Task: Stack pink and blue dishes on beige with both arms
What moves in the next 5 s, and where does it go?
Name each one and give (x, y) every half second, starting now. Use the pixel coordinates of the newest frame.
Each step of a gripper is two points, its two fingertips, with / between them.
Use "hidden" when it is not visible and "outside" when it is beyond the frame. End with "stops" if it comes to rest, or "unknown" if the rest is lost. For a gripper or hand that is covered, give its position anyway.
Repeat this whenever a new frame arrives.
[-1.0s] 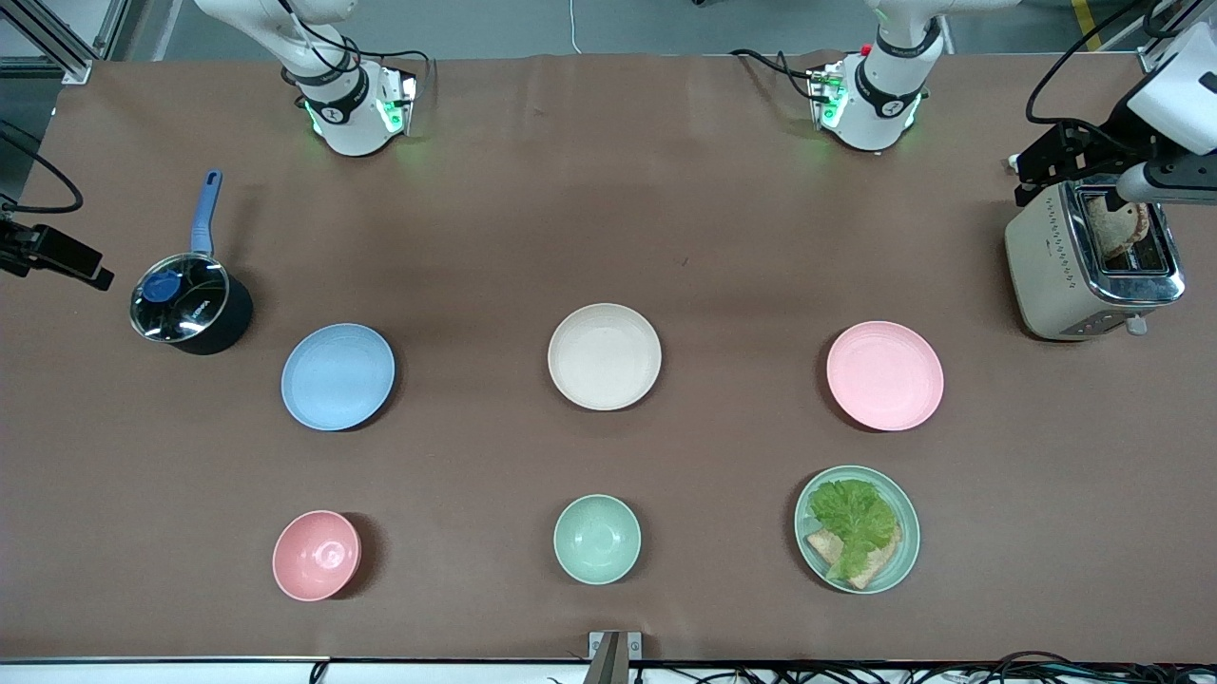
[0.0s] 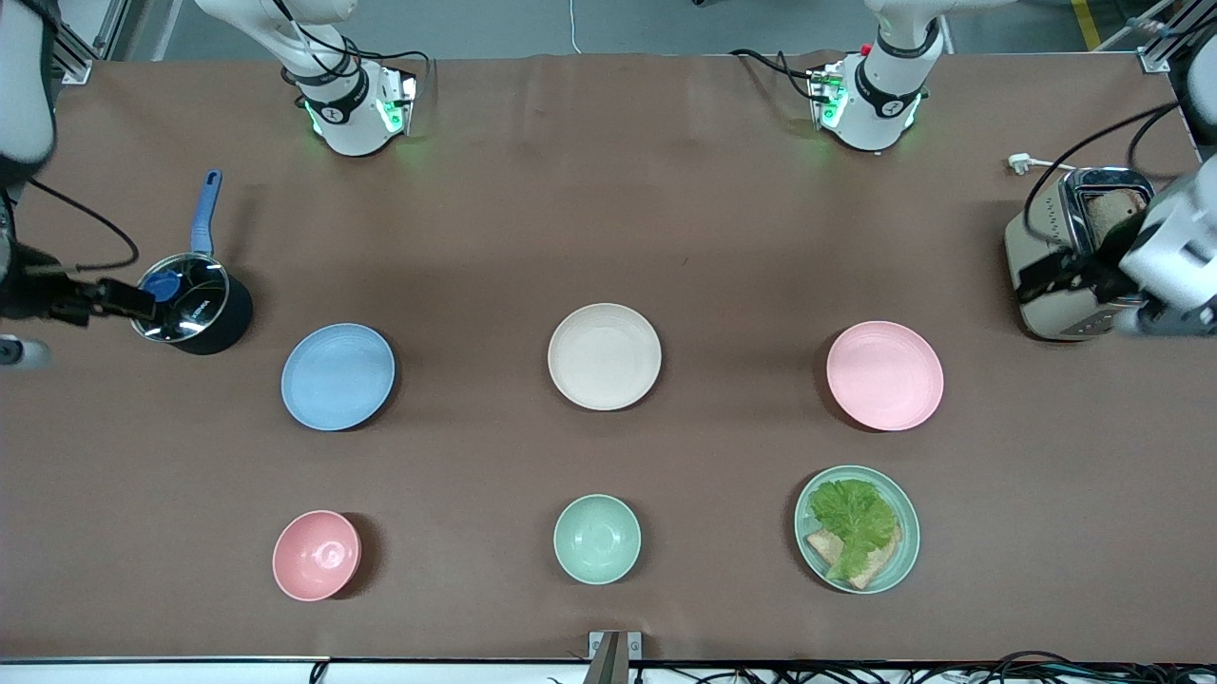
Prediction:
pink plate: (884, 374) (884, 374) (884, 374) (852, 370) (794, 362) (736, 354) (641, 345) (611, 349) stops
blue plate: (338, 376) (338, 376) (338, 376) (339, 377) (340, 377) (342, 378) (342, 377) (323, 370) (387, 365) (514, 351) (582, 347)
robot's left gripper: (1016, 305)/(1088, 304) (961, 374)/(1018, 374) (936, 388)/(981, 392) (924, 386)/(944, 388) (931, 391)/(935, 392) (826, 359)/(829, 359) (686, 344)/(689, 344) (657, 348)/(659, 348) (649, 359)/(672, 358) (752, 403)/(809, 396) (964, 356)/(1039, 343)
robot's right gripper: (91, 322)/(159, 321) (185, 382)/(240, 374) (245, 406)/(294, 396) (266, 403)/(312, 393) (276, 401)/(308, 394) (289, 398)/(300, 395) (288, 390)/(293, 389) (261, 382)/(263, 381) (319, 378)/(322, 378) (455, 357)/(458, 357) (540, 345)/(543, 345)

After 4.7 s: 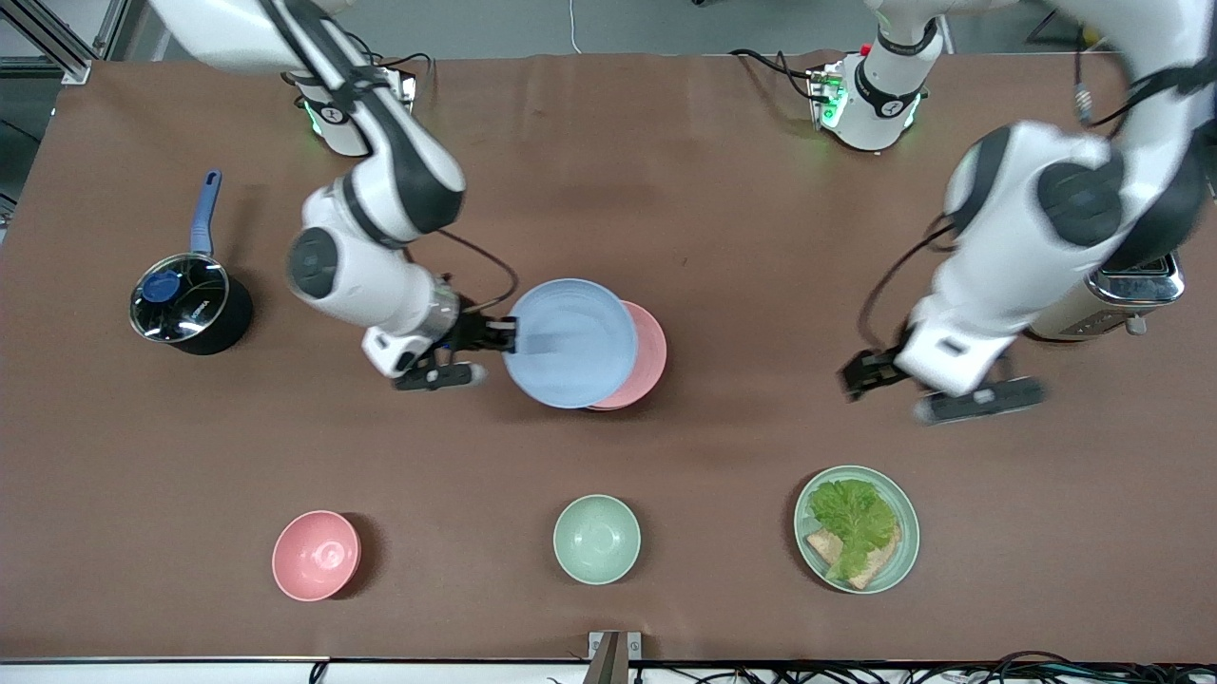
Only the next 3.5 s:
blue plate: (571, 344) (589, 349) (603, 349) stops
robot's left gripper: (852, 396)/(916, 385) (999, 323)/(1082, 313) (1047, 236)/(1135, 231) (1045, 210)/(1129, 204) (1025, 202)/(1108, 199) stops
robot's right gripper: (508, 349)/(510, 348) (542, 351)/(545, 351) (552, 348)/(555, 348) (551, 346)/(556, 346) (533, 355)/(569, 351) (425, 375)/(476, 372) (216, 325)/(288, 330) (60, 285)/(144, 298)

